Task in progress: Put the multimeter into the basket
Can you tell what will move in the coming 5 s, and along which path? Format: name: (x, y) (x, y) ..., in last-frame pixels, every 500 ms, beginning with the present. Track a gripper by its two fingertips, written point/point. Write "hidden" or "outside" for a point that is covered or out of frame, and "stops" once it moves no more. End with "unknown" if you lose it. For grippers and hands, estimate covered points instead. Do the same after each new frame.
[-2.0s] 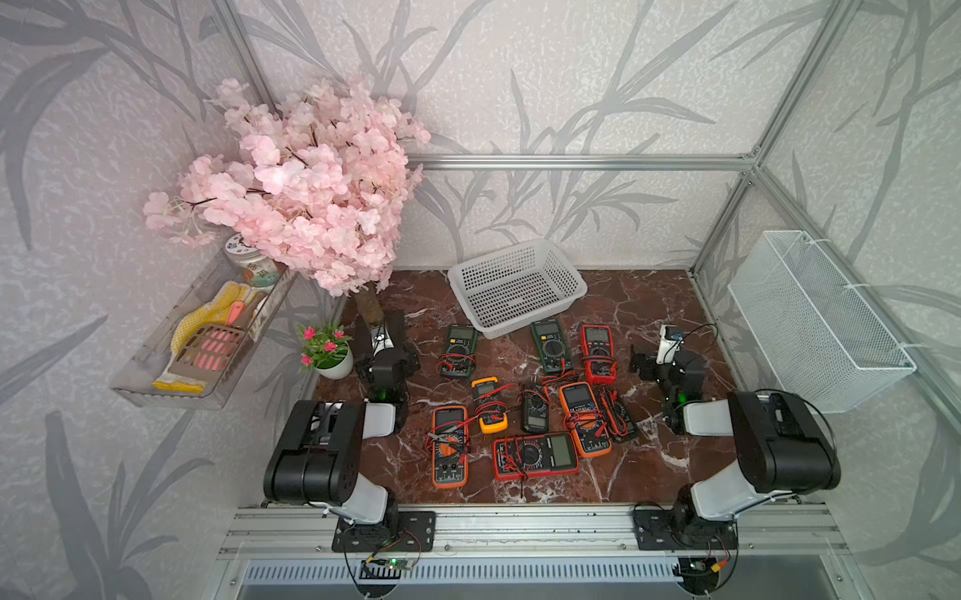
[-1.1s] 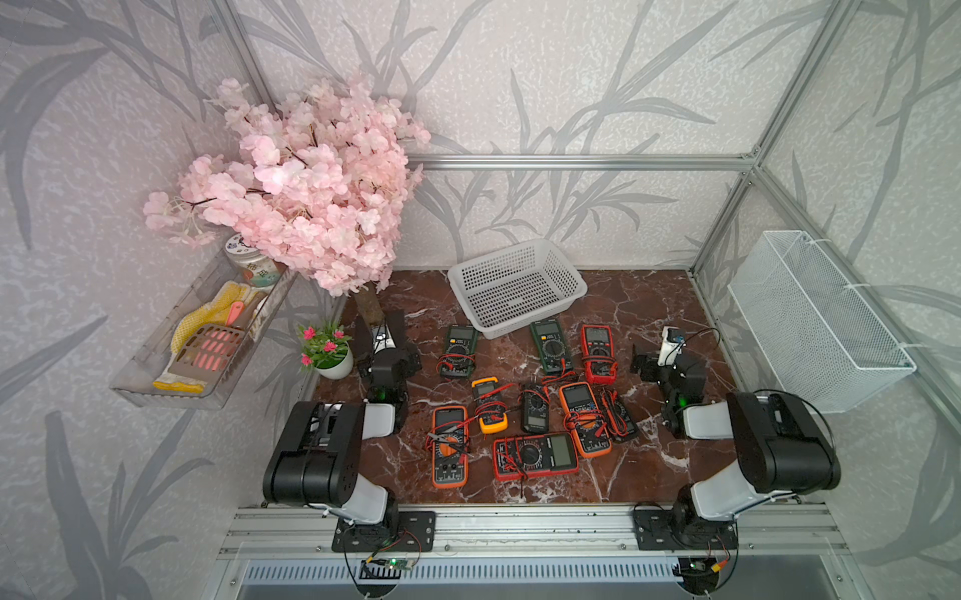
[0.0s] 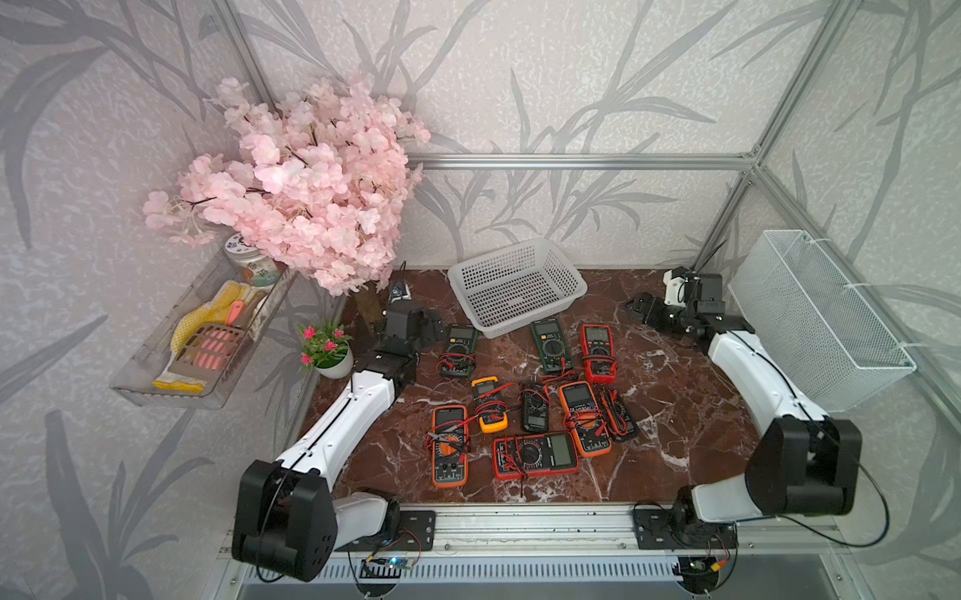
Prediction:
small red multimeter: (598, 352) (598, 352) (598, 352) (598, 352) (598, 352) (599, 354) (606, 318) (599, 255) (562, 244) (547, 279) (562, 284)
left gripper: (443, 321)/(440, 339) (483, 312)/(480, 331) (502, 302)/(499, 322) (508, 298)/(506, 318) (508, 298)/(506, 318) (506, 301)/(505, 321) (499, 304)/(496, 324) (497, 304)/(494, 324) (497, 306)/(494, 325) (499, 306)/(497, 325) (503, 311)/(503, 331)
right gripper: (635, 297)/(628, 312) (641, 316)/(628, 334) (627, 305)/(619, 323) (595, 316)/(592, 336) (583, 331)/(585, 351) (583, 340)/(612, 343) (591, 307)/(623, 311) (584, 249)/(614, 255) (548, 243)/(577, 247) (535, 279)/(563, 279) (548, 283)/(577, 282)

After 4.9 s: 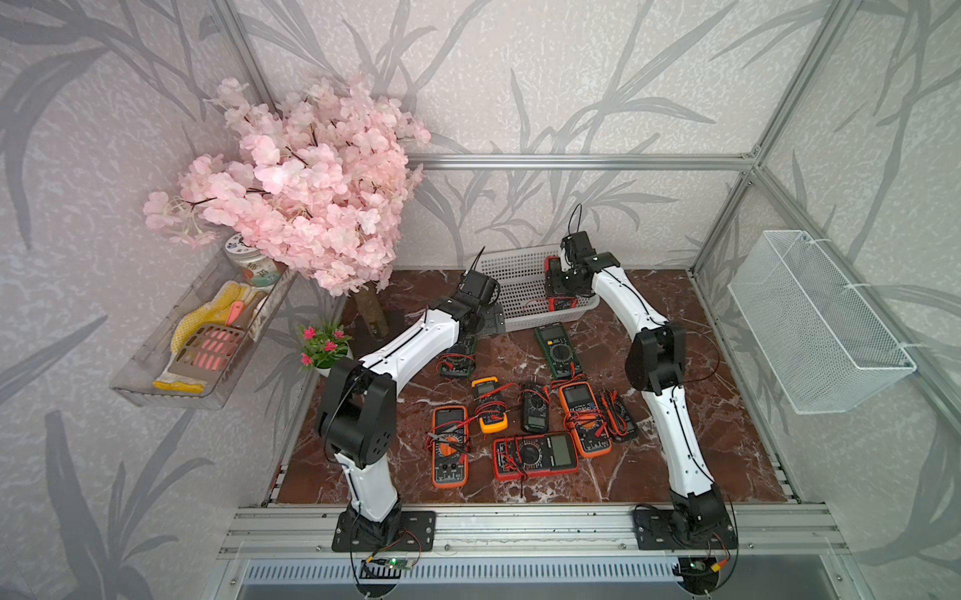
right gripper: (547, 282)/(575, 282) (554, 285)/(584, 283) (556, 286)/(587, 285) (560, 271)/(587, 274) (568, 261)/(593, 268) (561, 304)/(588, 307) (554, 346)/(583, 346) (547, 351)/(580, 351) (542, 355)/(575, 354) (542, 357)/(575, 354) (541, 346)/(571, 345)

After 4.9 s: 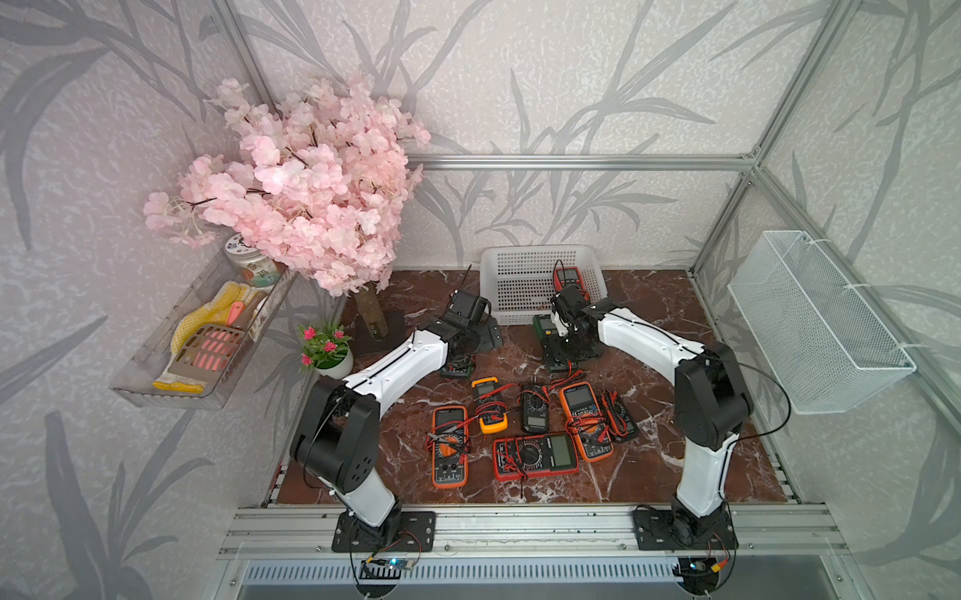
dark green multimeter: (551, 342) (554, 336) (556, 323) (556, 301) (552, 271) (538, 256) (535, 273) (538, 288) stops
right gripper: (541, 346)/(571, 345) (544, 345)/(574, 342) (547, 336)/(574, 333) (546, 319)/(574, 316) (539, 290)/(568, 289) (526, 272)/(555, 270) (524, 284)/(553, 282) (531, 291)/(560, 289) (541, 286)/(568, 286) (551, 281)/(576, 283) (557, 314)/(582, 318)

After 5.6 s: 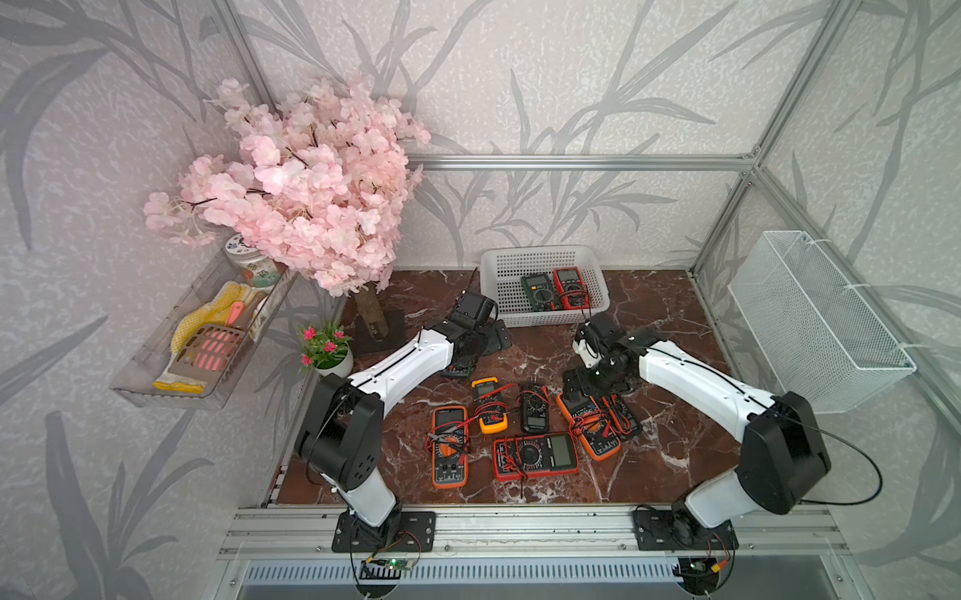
orange multimeter: (589, 421) (589, 421) (589, 421) (578, 401) (575, 378) (575, 375) (575, 375) (575, 375) (574, 370) (567, 330) (541, 283)
left gripper: (505, 325)/(510, 345) (503, 327)/(509, 346) (503, 327)/(509, 346) (505, 324)/(511, 345) (506, 322)/(512, 343) (506, 323)/(512, 344) (507, 324)/(513, 345) (508, 323)/(514, 344) (505, 318)/(511, 339) (486, 311)/(491, 330) (482, 309)/(486, 329)
right gripper: (563, 381)/(590, 385) (556, 390)/(589, 384) (554, 393)/(589, 384) (549, 370)/(585, 363) (552, 349)/(589, 346) (553, 351)/(589, 348) (566, 359)/(596, 361) (558, 363)/(594, 363) (555, 360)/(592, 357) (549, 324)/(585, 322) (523, 279)/(559, 278)

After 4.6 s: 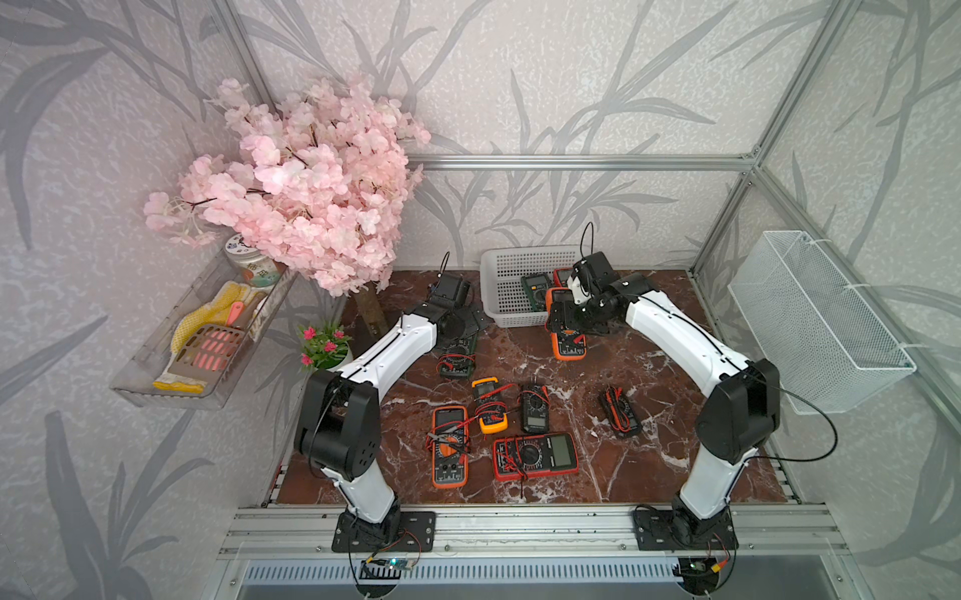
orange multimeter: (566, 322) (537, 280) (519, 271) (508, 291) stops
left gripper: (482, 309)/(486, 328) (481, 310)/(486, 330) (479, 313)/(485, 333) (476, 313)/(485, 333) (479, 312)/(488, 331) (482, 315)/(490, 333) (491, 334)/(494, 355) (492, 340)/(493, 360) (478, 330)/(473, 349) (480, 341)/(449, 345) (480, 343)/(444, 343)
right gripper: (548, 316)/(584, 315) (520, 277)/(555, 276) (504, 271)/(537, 271) (491, 294)/(524, 291) (495, 292)/(529, 291) (522, 279)/(547, 282) (569, 328)/(593, 332) (579, 348)/(601, 354) (581, 348)/(603, 354) (580, 333)/(600, 341) (593, 307)/(595, 325)

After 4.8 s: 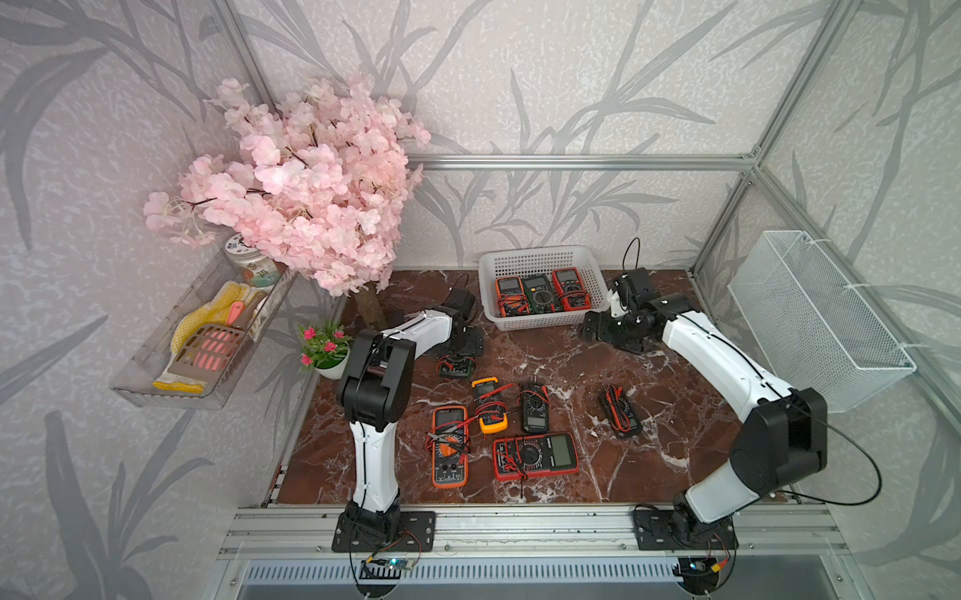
dark green multimeter with wrapped leads: (458, 351) (461, 349) (461, 338) (468, 314) (484, 296) (500, 284) (508, 285) (503, 290) stops
left gripper: (480, 343)/(443, 343) (479, 341)/(444, 341) (478, 328)/(444, 330) (484, 305)/(451, 307) (500, 288)/(469, 291) (516, 276)/(485, 279) (524, 276)/(493, 279) (522, 279)/(489, 282) (521, 280)/(487, 284) (520, 271)/(493, 280) (490, 310)/(490, 328)
right gripper: (584, 319)/(595, 336) (608, 287)/(596, 307) (616, 273)/(601, 289) (612, 265)/(595, 278) (597, 273)/(580, 285) (613, 278)/(596, 291) (634, 300)/(616, 316) (630, 319)/(615, 338) (626, 335)/(613, 356) (620, 337)/(608, 360) (590, 349)/(581, 371)

